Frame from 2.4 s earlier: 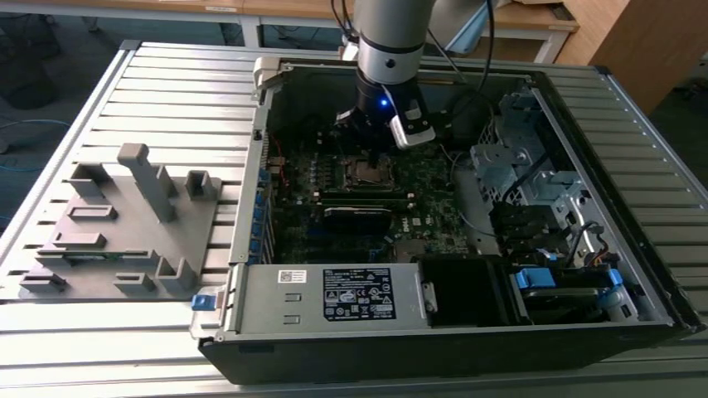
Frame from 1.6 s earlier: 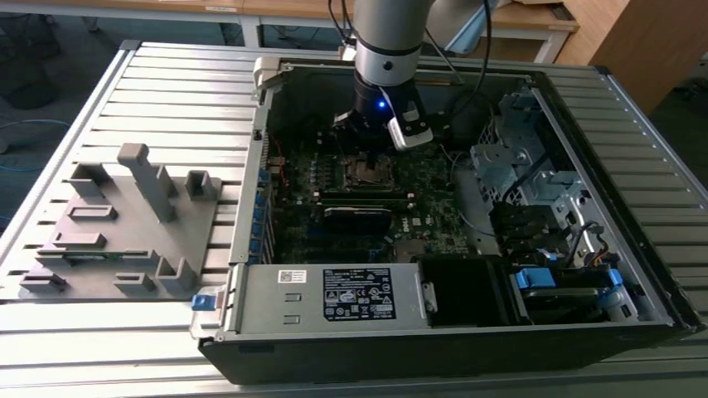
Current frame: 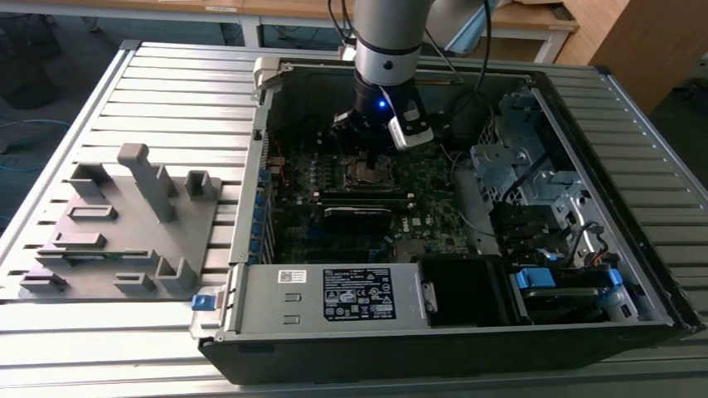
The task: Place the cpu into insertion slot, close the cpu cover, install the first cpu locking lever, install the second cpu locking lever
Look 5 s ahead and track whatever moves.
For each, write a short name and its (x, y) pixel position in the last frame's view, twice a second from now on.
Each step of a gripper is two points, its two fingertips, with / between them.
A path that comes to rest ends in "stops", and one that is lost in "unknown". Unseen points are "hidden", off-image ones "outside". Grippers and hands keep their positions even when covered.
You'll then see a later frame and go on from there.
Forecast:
gripper: (373, 166)/(373, 166) (373, 166)/(373, 166) (373, 166)/(373, 166) (373, 165)/(373, 165) (373, 163)/(373, 163) (374, 161)/(374, 161) (373, 161)/(373, 161) (368, 162)/(367, 162) (359, 162)/(358, 162) (352, 162)/(352, 162) (347, 162)/(347, 162)

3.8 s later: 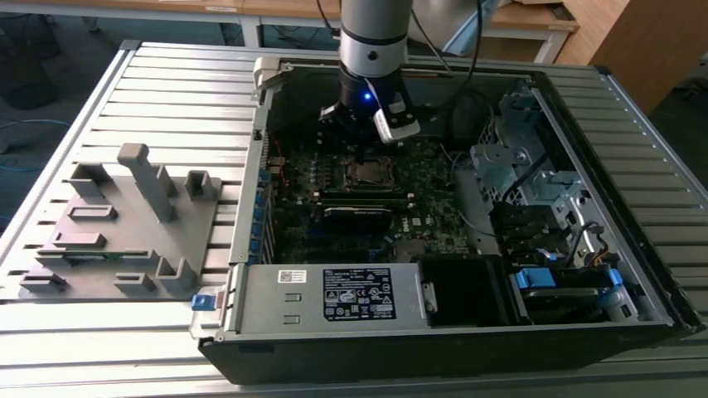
gripper: (362, 162)/(362, 162) (355, 162)/(354, 162) (349, 162)/(348, 162) (347, 162)/(347, 162) (347, 157)/(347, 157) (347, 155)/(347, 155) (343, 155)/(343, 155) (340, 154)/(340, 154) (341, 150)/(341, 150) (338, 150)/(337, 150) (331, 150)/(331, 150)

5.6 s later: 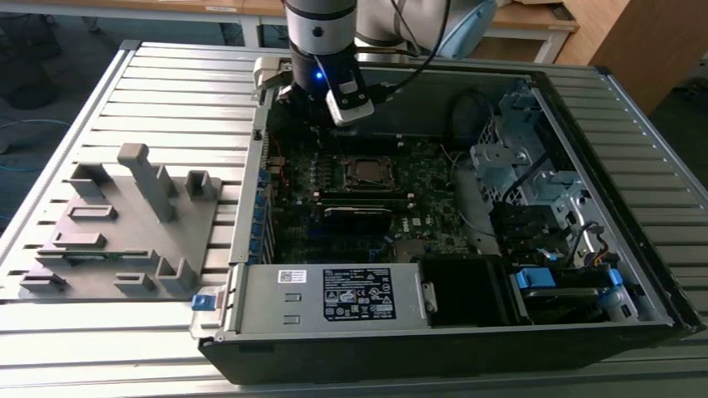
metal CPU locking lever: (336, 142) (336, 142) (336, 142) (336, 142) (337, 141) (339, 141) (347, 140) (357, 143) (363, 146) stops
gripper: (328, 144)/(328, 144) (326, 139)/(326, 139) (326, 134)/(325, 134) (325, 131)/(325, 131) (325, 130)/(325, 130) (332, 130)/(332, 130) (345, 130)/(344, 130) (356, 130)/(356, 130) stops

